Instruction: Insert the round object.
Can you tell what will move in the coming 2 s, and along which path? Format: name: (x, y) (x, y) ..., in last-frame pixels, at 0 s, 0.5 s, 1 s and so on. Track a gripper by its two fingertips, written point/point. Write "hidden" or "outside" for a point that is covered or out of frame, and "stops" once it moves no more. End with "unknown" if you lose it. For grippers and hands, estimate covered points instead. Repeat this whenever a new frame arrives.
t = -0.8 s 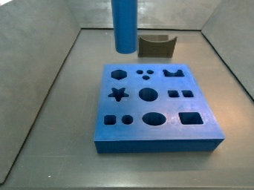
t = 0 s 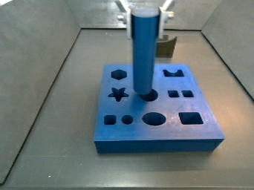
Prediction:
blue cylinder: (144, 52) (148, 60) (150, 62) (151, 70) (151, 76)
robot gripper: (130, 38)/(160, 38) (134, 47)/(164, 47) (137, 51)/(166, 49) (138, 58)/(166, 57) (139, 63)/(166, 63)

